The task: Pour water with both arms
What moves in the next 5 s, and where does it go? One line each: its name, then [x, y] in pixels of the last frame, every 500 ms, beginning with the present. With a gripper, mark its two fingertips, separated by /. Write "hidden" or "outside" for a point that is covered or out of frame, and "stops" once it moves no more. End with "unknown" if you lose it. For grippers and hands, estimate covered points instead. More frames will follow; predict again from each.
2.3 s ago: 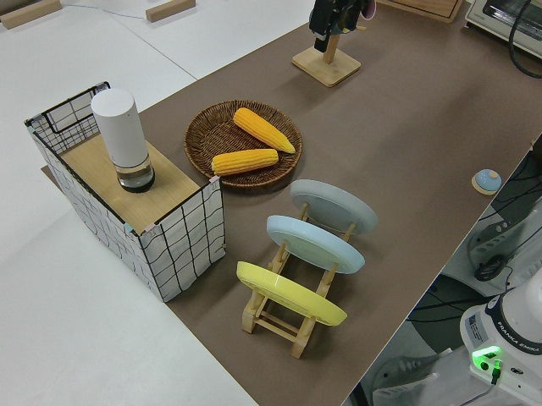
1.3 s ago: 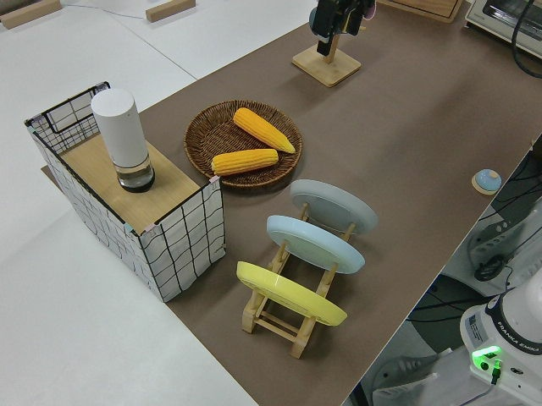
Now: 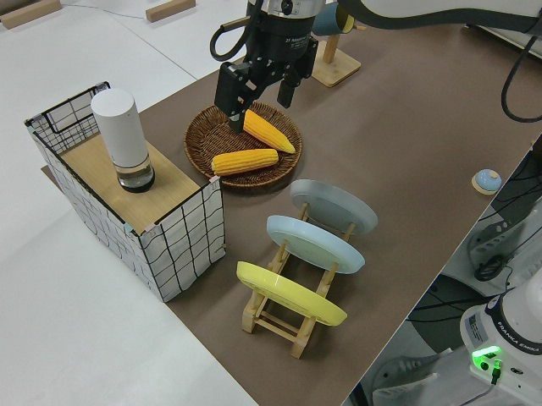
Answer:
robot's left gripper: [282, 105]/[239, 128] [252, 132]/[203, 160] [213, 135]/[161, 164] [182, 113]/[136, 149] [156, 114]/[111, 148] [151, 120]/[106, 153] [143, 119]/[99, 150] [141, 127]/[94, 154] [141, 128]/[97, 156] [142, 130]/[98, 157] [133, 136]/[104, 154]
robot's right gripper: outside outside outside outside outside/[371, 2] outside/[366, 1] outside/[363, 2] outside/[362, 2] outside/[362, 2] outside/[361, 0] outside

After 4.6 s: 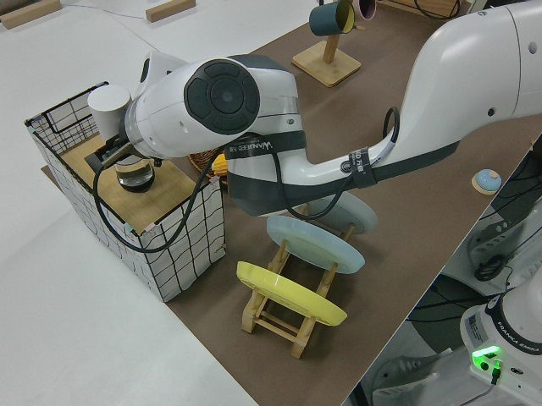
clear bottle with white wrap: [124, 140] [123, 140] [123, 140] [123, 140] [121, 138] [120, 134] [119, 128] [118, 122] [124, 104] [132, 85] [152, 68]
robot's left gripper: [142, 130]/[99, 157] [133, 136]/[104, 154] [133, 136]/[104, 154] [133, 135]/[104, 154] [131, 132]/[102, 151] [128, 127]/[99, 147] [126, 123]/[96, 142] [131, 118]/[100, 137] [135, 97]/[104, 118] [143, 82]/[112, 104] [154, 55]/[122, 78]
robot's right gripper: outside/[361, 0] outside outside outside outside outside outside outside outside outside outside

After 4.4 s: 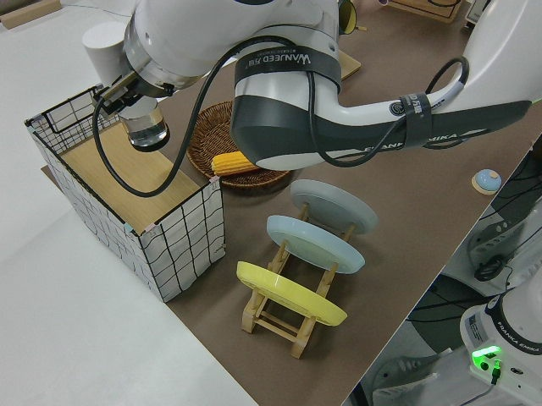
clear bottle with white wrap: [128, 89] [148, 71] [168, 54] [197, 45] [240, 52] [284, 59] [317, 75] [339, 99] [355, 115] [363, 121] [366, 121]
pink mug: hidden hidden hidden hidden hidden [433, 12] hidden hidden hidden [395, 80] [386, 95]
robot's left gripper: [141, 86]/[110, 108] [151, 62]/[119, 85] [171, 43]/[140, 66] [203, 24]/[174, 45] [251, 32]/[225, 53] [286, 55]/[263, 73] [329, 76]/[307, 92] [346, 103]/[327, 119] [362, 116]/[342, 131] [368, 122]/[346, 136] [373, 119]/[352, 133]
robot's right gripper: outside outside outside outside outside outside [441, 4]/[441, 5] [444, 14]/[443, 14] [431, 36]/[430, 36] [411, 76]/[410, 76] [396, 106]/[395, 106]

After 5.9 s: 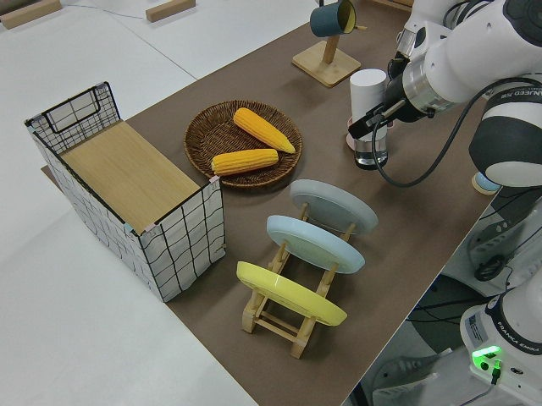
clear bottle with white wrap: [369, 120] [371, 121] [375, 118] [380, 115] [384, 113] [387, 115] [390, 119] [394, 123] [395, 128] [393, 132] [390, 134]
robot's left gripper: [374, 120]/[353, 134] [376, 120]/[354, 134] [380, 118]/[359, 131] [382, 118]/[360, 131] [389, 113]/[367, 125] [392, 112]/[370, 123] [394, 118]/[373, 128] [399, 123]/[378, 133] [402, 129]/[380, 138] [400, 132]/[379, 141] [397, 135]/[376, 145]
robot's right gripper: [381, 126]/[380, 126] [387, 121]/[373, 124] [391, 113]/[370, 115] [405, 85]/[384, 92] outside/[423, 8] outside outside outside stops

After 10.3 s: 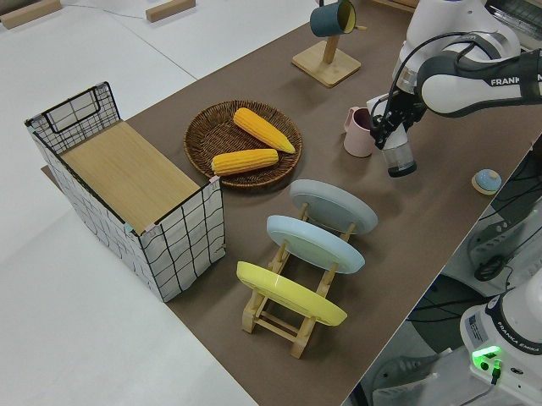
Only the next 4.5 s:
clear bottle with white wrap: [391, 134] [385, 130] [379, 126] [353, 115] [327, 102] [302, 77] [253, 80] [202, 85] [155, 94] [139, 125]
robot's left gripper: [398, 137]/[379, 147] [395, 133]/[376, 142] [383, 128]/[366, 139] [358, 121]/[341, 133] [330, 105]/[313, 118] [303, 76]/[286, 90] [264, 47]/[244, 61] [213, 66]/[187, 80] [165, 93]/[134, 107] [151, 122]/[119, 138]

